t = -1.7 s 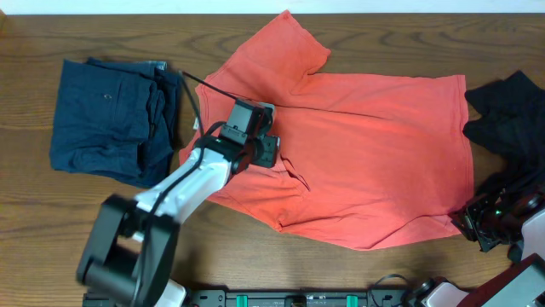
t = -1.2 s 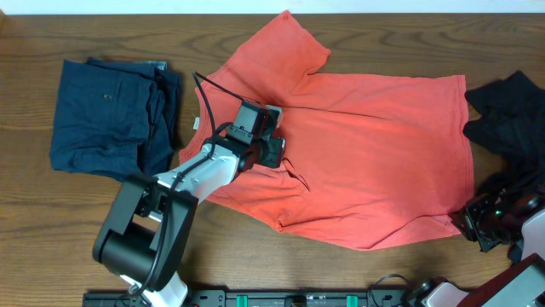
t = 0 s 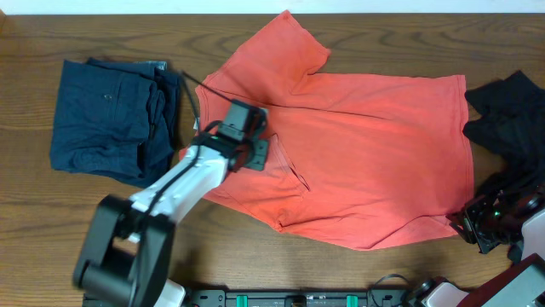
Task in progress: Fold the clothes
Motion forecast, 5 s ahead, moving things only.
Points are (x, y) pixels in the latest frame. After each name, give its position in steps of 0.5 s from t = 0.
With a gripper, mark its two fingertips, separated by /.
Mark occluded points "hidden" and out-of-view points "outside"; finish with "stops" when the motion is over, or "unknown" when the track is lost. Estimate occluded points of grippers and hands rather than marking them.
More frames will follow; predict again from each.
robot's left gripper: (250, 148)/(266, 152) (190, 178)/(209, 176) (188, 187)/(198, 185) (195, 185)/(197, 185) (195, 185)/(197, 185) (195, 185)/(197, 185) (194, 185)/(198, 185) (195, 189)/(196, 189) (190, 190)/(191, 190) (189, 190)/(191, 189) (182, 206)/(205, 198)
robot's right gripper: (449, 216)/(452, 222) (453, 209)/(461, 226) (467, 216)/(472, 234) (450, 212)/(458, 229) (447, 220)/(452, 231) (443, 216)/(449, 232) (445, 220)/(447, 226) (450, 216)/(450, 216) (476, 207)/(476, 207) stops

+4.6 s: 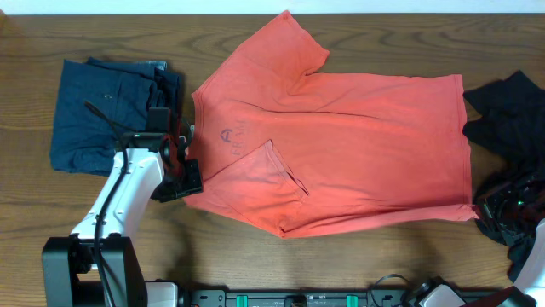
coral red T-shirt: (328, 141) (324, 142) (321, 144) (319, 143) (321, 137) (323, 131) stops
robot's left gripper: (181, 192)/(198, 188) (185, 209)/(208, 201) (197, 210)/(198, 209) (190, 197)/(190, 197) (196, 167)/(197, 166) (201, 167)/(202, 167) (200, 165)/(200, 165) (198, 162)/(199, 161) (198, 162)/(199, 161) (198, 161)/(199, 161) (191, 163)/(206, 160)
robot's right gripper: (477, 208)/(477, 208) (477, 207)/(477, 207) (478, 207)/(478, 207) (476, 209)/(476, 209) (485, 193)/(485, 193) (488, 169)/(488, 169) (489, 152)/(489, 152) (473, 154)/(473, 154) (480, 170)/(480, 170) (479, 168)/(479, 169) (469, 144)/(479, 164)

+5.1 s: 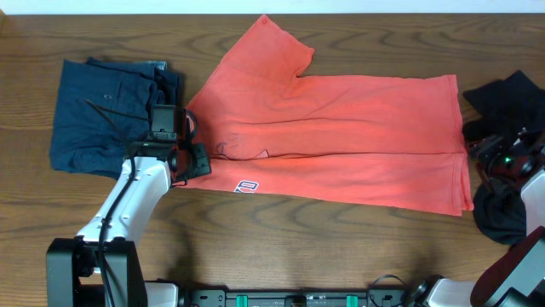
coral red T-shirt: (324, 130) (324, 130) (324, 130) (324, 130) (324, 130) (324, 130) (324, 130) (322, 135) (318, 148) (315, 160) (315, 165)
robot's left gripper: (190, 164)/(207, 160) (205, 156)/(220, 155) (225, 155)/(239, 158) (226, 154)/(227, 154) (223, 140)/(229, 141) (208, 161)/(230, 163) (202, 187)/(227, 184) (213, 184)/(214, 184) (208, 210)/(209, 210) (202, 227)/(203, 227) (199, 215)/(213, 213)
robot's right gripper: (468, 145)/(478, 165) (453, 159)/(463, 175) (428, 161)/(442, 173) (422, 169)/(435, 180) (422, 170)/(435, 180) (419, 178)/(433, 191) (427, 176)/(445, 194) (424, 195)/(442, 216) (443, 208)/(444, 209) (461, 236)/(464, 239) (474, 181)/(487, 199)

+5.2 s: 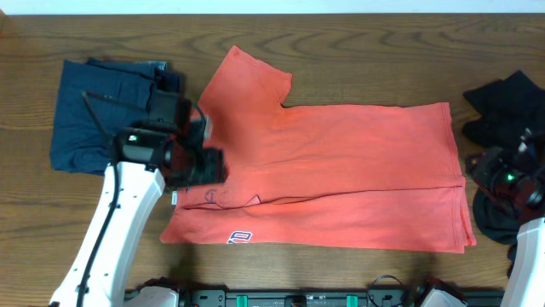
robot's left gripper: (204, 177)/(228, 175) (222, 95)/(245, 99) (225, 59)/(249, 65) (225, 67)/(247, 72) (236, 73)/(237, 74) (245, 100)/(246, 100) (241, 130)/(258, 133) (245, 110)/(257, 113) (253, 118)/(254, 118) (242, 151)/(249, 153) (239, 108)/(259, 114)
robot's right gripper: (469, 157)/(482, 171) (431, 129)/(449, 140) (423, 141)/(440, 153) (426, 148)/(440, 159) (425, 155)/(439, 165) stops

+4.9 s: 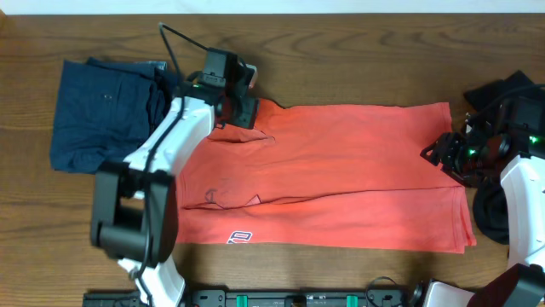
robot's left gripper: (238, 106)/(259, 112) (248, 116)/(250, 116) (267, 123)/(268, 123) (226, 105)/(244, 108) (231, 113)/(248, 115) (244, 115)/(245, 115) (265, 126)/(265, 126) (273, 152)/(289, 160) (243, 143)/(264, 153) (242, 151)/(254, 157) (236, 148)/(248, 153)

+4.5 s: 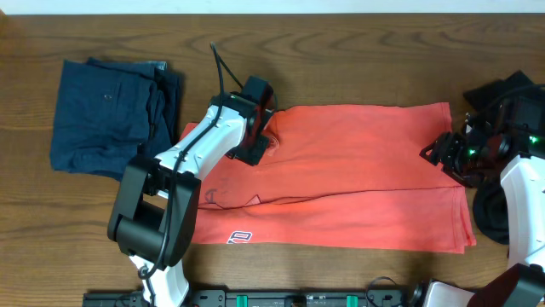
robot's left gripper: (242, 151)/(254, 157) (236, 148)/(248, 153) (228, 144)/(246, 140) (223, 154)/(224, 153) (219, 148)/(242, 142) (237, 148)/(247, 144) (233, 154)/(234, 154) (209, 154)/(225, 150) (224, 156)/(239, 152) (227, 159)/(228, 159) (197, 156)/(218, 154)

